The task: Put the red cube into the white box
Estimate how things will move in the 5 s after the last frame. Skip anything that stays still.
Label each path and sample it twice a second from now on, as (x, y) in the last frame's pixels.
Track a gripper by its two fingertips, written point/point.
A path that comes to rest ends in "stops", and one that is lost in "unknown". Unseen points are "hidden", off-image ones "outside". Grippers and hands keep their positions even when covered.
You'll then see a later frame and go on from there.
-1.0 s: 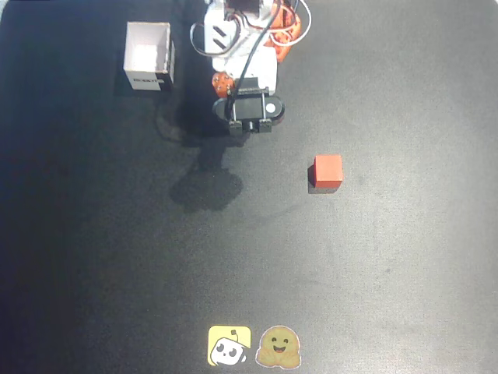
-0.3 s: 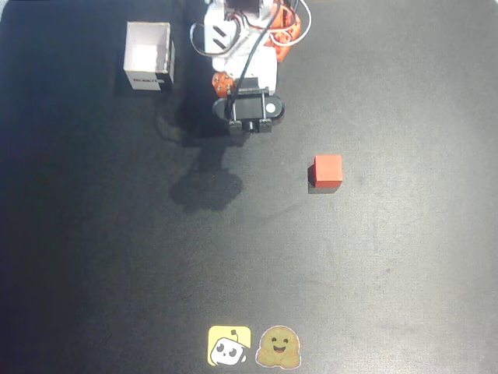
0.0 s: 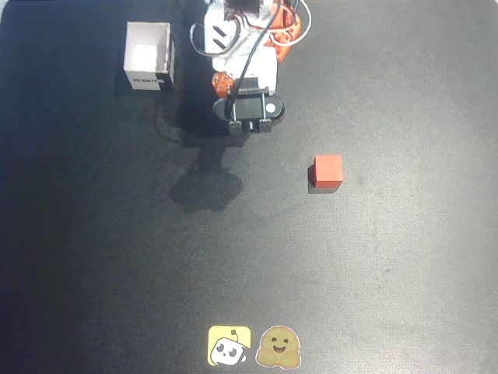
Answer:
red cube: (328, 171) (328, 171) (328, 171) (328, 171) (328, 171) (328, 171) (328, 171) (328, 171) (328, 171) (329, 169) (293, 159)
gripper: (247, 128)/(247, 128) (247, 128)/(247, 128) (247, 128)/(246, 128) (247, 127)/(247, 127) (253, 123)/(253, 123) (289, 144)/(282, 145) (338, 173)/(305, 177) (349, 185)/(314, 188) (348, 179)/(314, 180) (348, 173)/(332, 174) (326, 169)/(311, 168)

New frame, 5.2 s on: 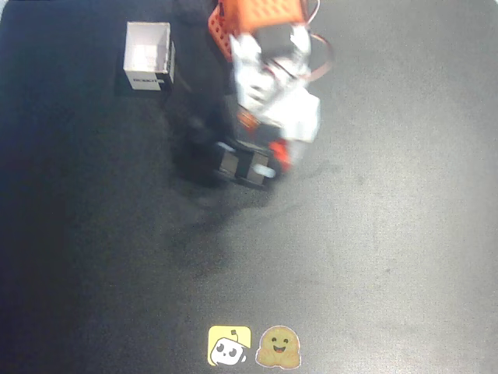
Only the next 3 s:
red cube: (275, 153) (186, 82) (156, 50) (146, 51) stops
gripper: (293, 164)/(278, 159) (186, 92)/(180, 78) (143, 43)/(143, 28) (136, 44)/(135, 18) (122, 44)/(122, 42) (158, 129)/(158, 129) (233, 137)/(233, 137)

